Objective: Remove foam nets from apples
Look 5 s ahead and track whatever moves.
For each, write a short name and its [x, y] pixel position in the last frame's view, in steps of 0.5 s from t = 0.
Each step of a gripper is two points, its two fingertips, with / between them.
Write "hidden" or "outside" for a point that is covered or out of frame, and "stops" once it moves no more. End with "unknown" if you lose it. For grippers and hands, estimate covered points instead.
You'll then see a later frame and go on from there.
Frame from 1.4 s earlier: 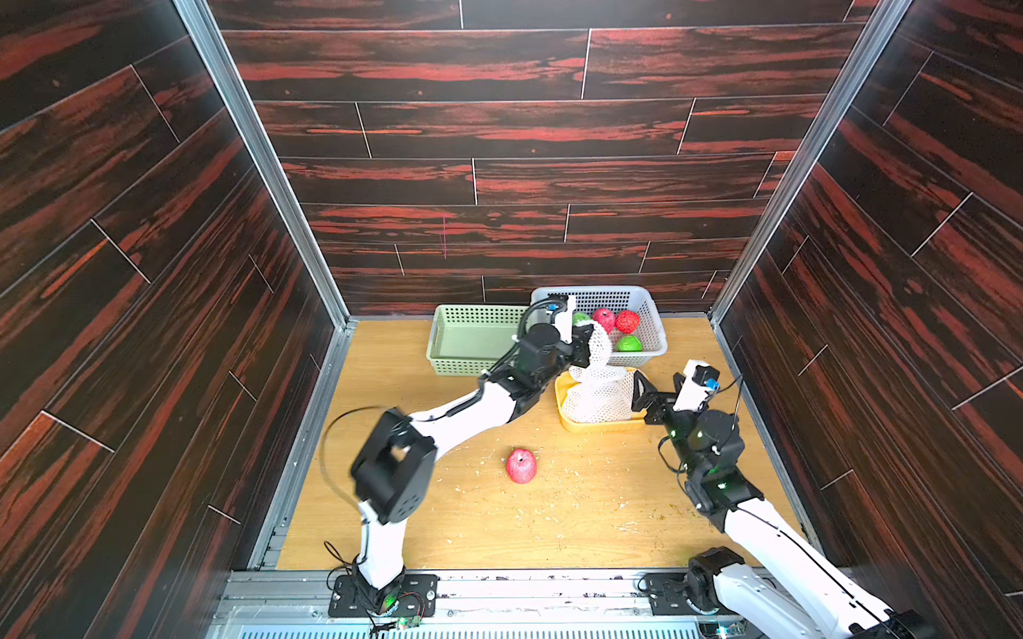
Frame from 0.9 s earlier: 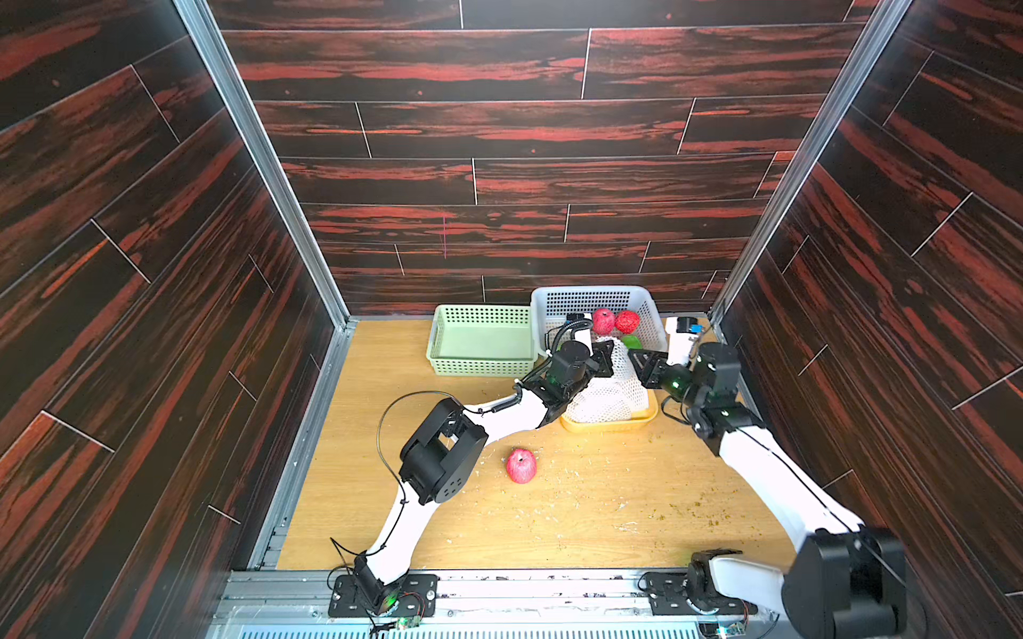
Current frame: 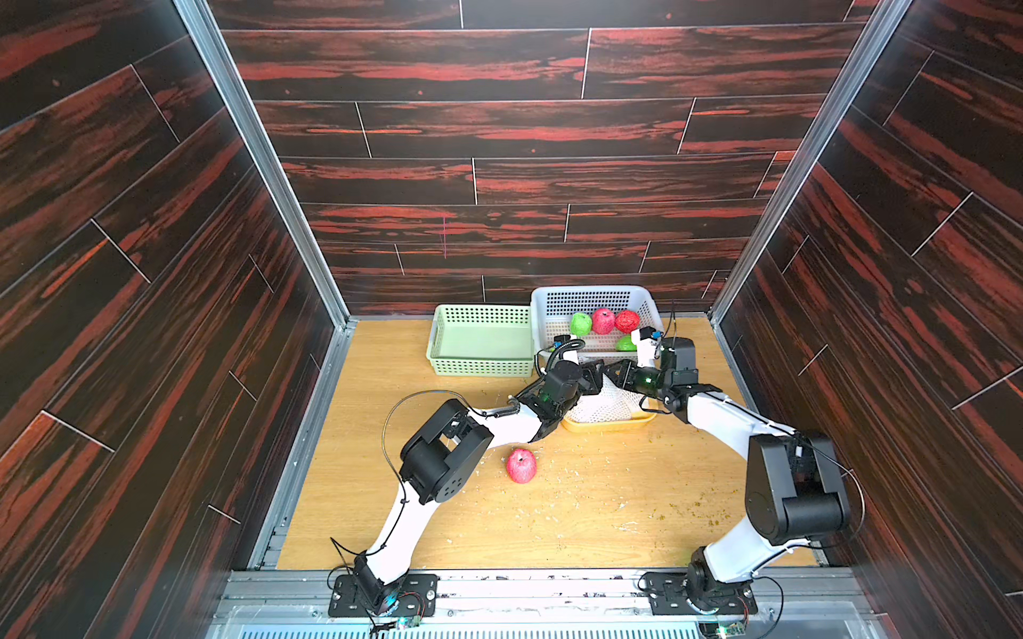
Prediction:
red apple: [521, 465] [521, 465] [521, 465] [521, 465] [521, 465] [521, 465] [520, 455] [519, 438] [523, 418] [549, 391] [574, 364]
white foam net: [601, 393] [597, 396] [591, 398] [588, 395] [586, 391] [586, 401] [587, 418] [588, 432] [588, 443] stops
robot's left gripper: [589, 364]/[604, 362] [571, 375]/[599, 373] [551, 356]/[587, 361] [520, 347]/[560, 353] [487, 364]/[529, 371] [456, 387]/[499, 393] [440, 435]/[481, 438] [436, 442]/[478, 445] [436, 402]/[479, 404] [512, 330]/[547, 338] [514, 345]/[548, 354]
robot's right gripper: [603, 368]/[610, 371] [595, 376]/[601, 378] [593, 381]/[599, 383] [594, 382]/[599, 384] [594, 382]/[602, 384] [592, 357]/[611, 358] [511, 460]/[532, 435] [508, 472]/[527, 450] [518, 382]/[532, 374] [592, 306]/[609, 307] [585, 320]/[615, 321]

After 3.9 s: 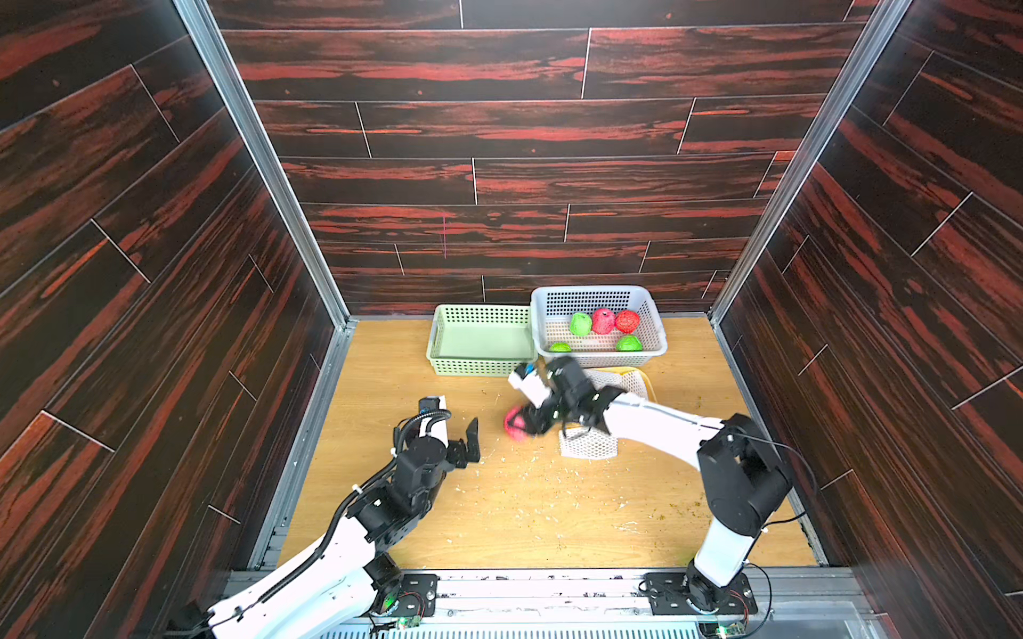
red apple: [518, 423] [543, 396] [569, 369] [595, 342] stops
white foam net: [588, 443] [588, 443] [588, 443] [588, 443] [588, 443] [582, 441] [577, 440] [576, 401] [593, 378] [602, 384] [601, 389]
robot's left gripper: [432, 418]/[476, 421] [503, 320]/[540, 327] [515, 343]/[549, 352] [501, 378]/[536, 390] [503, 424]/[535, 444] [497, 427]/[531, 446] [496, 426]/[529, 446] [492, 423]/[526, 442] [485, 416]/[520, 435] [482, 416]/[519, 434] [472, 410]/[510, 427]
robot's right gripper: [510, 422]/[522, 412] [588, 295]/[605, 296] [585, 320]/[613, 321] [587, 373]/[618, 371] [600, 458]/[625, 460] [588, 441]/[608, 443] [591, 446]/[593, 446] [588, 413]/[589, 413] [613, 381]/[614, 381] [624, 391]/[636, 397] [637, 386]/[662, 396]

